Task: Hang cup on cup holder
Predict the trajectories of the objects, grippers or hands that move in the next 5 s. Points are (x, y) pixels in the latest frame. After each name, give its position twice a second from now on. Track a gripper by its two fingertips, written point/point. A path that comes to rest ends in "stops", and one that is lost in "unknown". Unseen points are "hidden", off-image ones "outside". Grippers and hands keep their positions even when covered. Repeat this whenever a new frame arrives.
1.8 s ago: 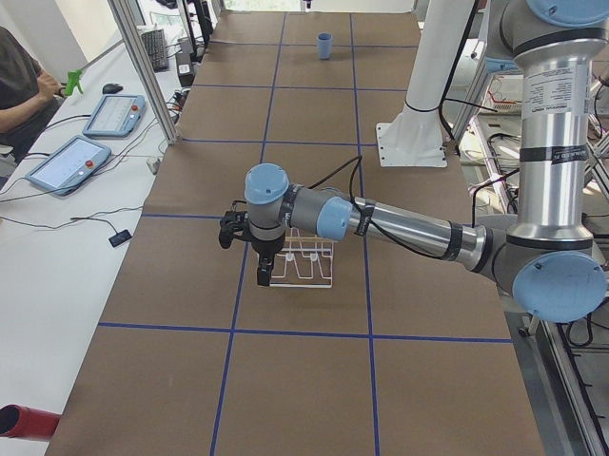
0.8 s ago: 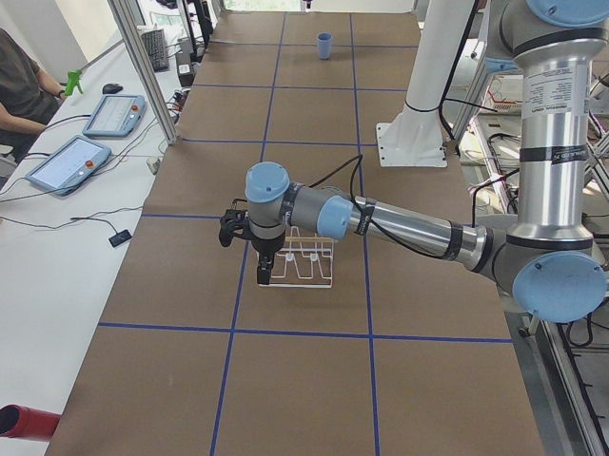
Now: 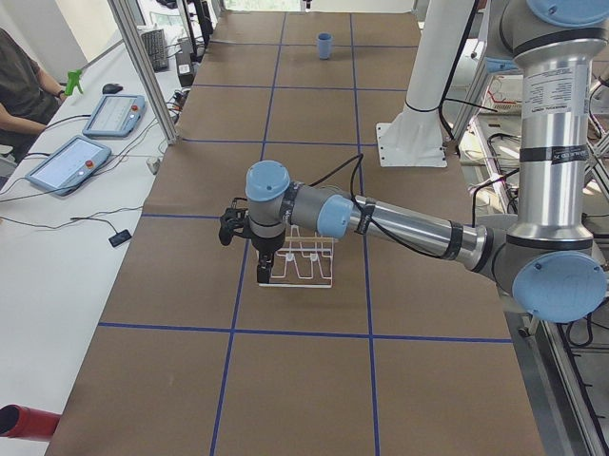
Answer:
robot's right gripper: (306, 7)/outside (307, 11)/(303, 4) (307, 13)/(303, 6) (307, 15)/(302, 8) (314, 26)/(309, 19) (322, 32)/(317, 25) (326, 35)/(320, 28) (322, 38)/(317, 31) (322, 39)/(318, 34) (320, 36)/(320, 36) (317, 31)/(317, 31)

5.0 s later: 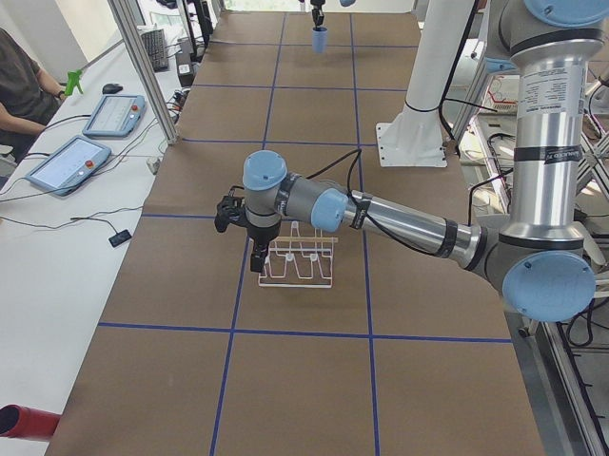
light blue cup: (319, 40) (300, 39) (281, 40) (280, 50) (283, 63) (293, 63) (304, 60) (314, 58) (317, 55) (321, 51) (325, 49)
robot's left gripper: (259, 270)/(267, 241) (251, 246)/(263, 220) (251, 211)/(260, 186) (260, 178)/(265, 154) (276, 155)/(276, 130) (284, 134)/(279, 108) (294, 112)/(286, 87) (303, 104)/(295, 79) (314, 96)/(307, 72) (320, 83)/(312, 59) (327, 78)/(317, 56)
robot's right gripper: (317, 31)/(317, 31) (300, 31)/(300, 30) (283, 30)/(283, 30) (277, 46)/(278, 46) (289, 61)/(290, 61) (302, 63)/(303, 63) (313, 62)/(313, 62) (319, 57)/(320, 58) (320, 52)/(320, 53) (326, 54)/(327, 55) (330, 51)/(331, 52)

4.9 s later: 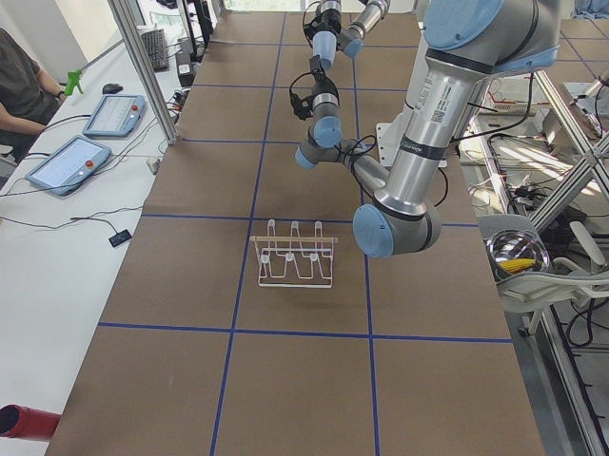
light blue cup: (324, 48) (326, 50) (328, 52) (329, 53) (329, 54) (328, 54) (310, 65) (278, 84) (252, 109) (239, 143) (225, 176)
robot's left gripper: (326, 79)/(317, 57) (328, 77)/(319, 55) (330, 75)/(320, 54) (332, 74)/(322, 54) (333, 72)/(324, 53) (333, 70)/(325, 54) (329, 72)/(322, 56) (293, 88)/(288, 69) (245, 123)/(243, 99) (214, 169)/(217, 146) (208, 192)/(213, 170)
robot's right gripper: (329, 51)/(330, 52) (332, 54)/(333, 55) (335, 55)/(335, 56) (335, 57)/(336, 58) (336, 58)/(336, 59) (333, 57)/(336, 61) (324, 42)/(335, 62) (308, 32)/(313, 50) (296, 35)/(294, 45) (287, 36)/(283, 34) (284, 30)/(279, 23)

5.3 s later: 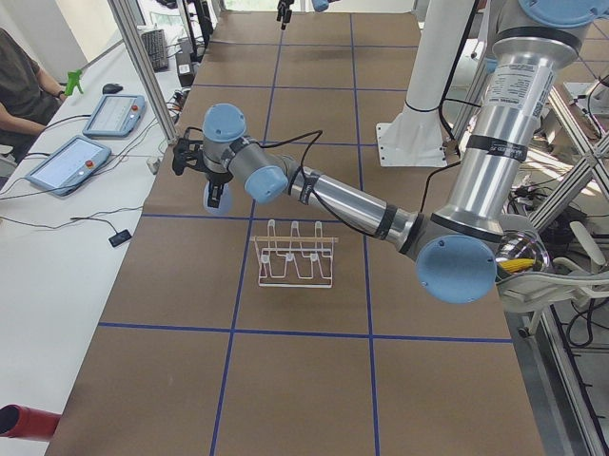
light blue cup: (217, 198) (247, 204) (256, 208) (264, 212) (271, 216) (273, 221) (276, 227) (275, 230) (275, 233) (275, 233) hidden
robot's left gripper: (216, 204)/(220, 182) (242, 207)/(244, 188) (252, 209)/(255, 191) (260, 212)/(262, 194) (266, 218)/(268, 200) (271, 223)/(273, 206) (270, 230)/(273, 213) (269, 231)/(272, 213) (266, 221)/(271, 199) (260, 232)/(271, 208) (273, 280)/(284, 252)
robot's right gripper: (281, 27)/(276, 19) (282, 17)/(277, 8) (285, 16)/(280, 6) (285, 16)/(280, 7) (284, 16)/(280, 7) (285, 16)/(280, 7) (284, 16)/(280, 7) (284, 15)/(280, 6) (285, 15)/(280, 6) (286, 13)/(282, 3) (292, 10)/(289, 1)

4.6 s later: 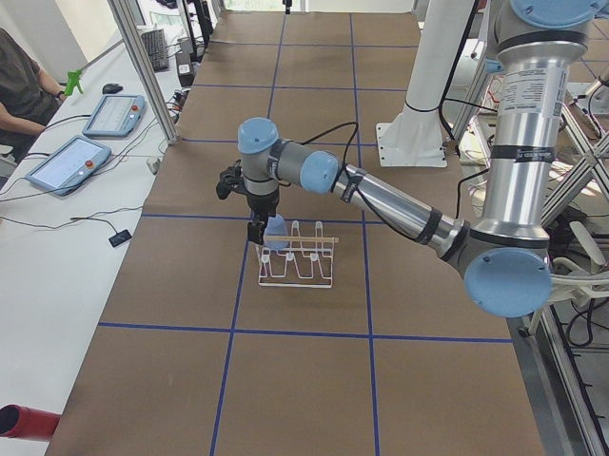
robot's left gripper: (260, 246)/(273, 221) (277, 286)/(287, 257) (286, 298)/(294, 267) (278, 284)/(285, 252) (276, 280)/(281, 249) (279, 285)/(284, 253) (280, 286)/(284, 254) (280, 286)/(284, 255) stops
robot's right gripper: (287, 12)/(283, 3) (294, 10)/(291, 0) (300, 10)/(298, 1) (304, 12)/(302, 3) stops

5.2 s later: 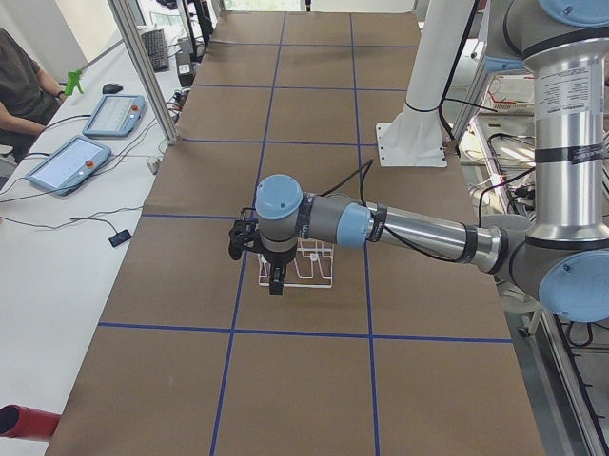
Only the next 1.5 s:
robot's left gripper: (277, 290)/(282, 258) (277, 289)/(282, 257) (277, 287)/(281, 256) (267, 279)/(275, 247)

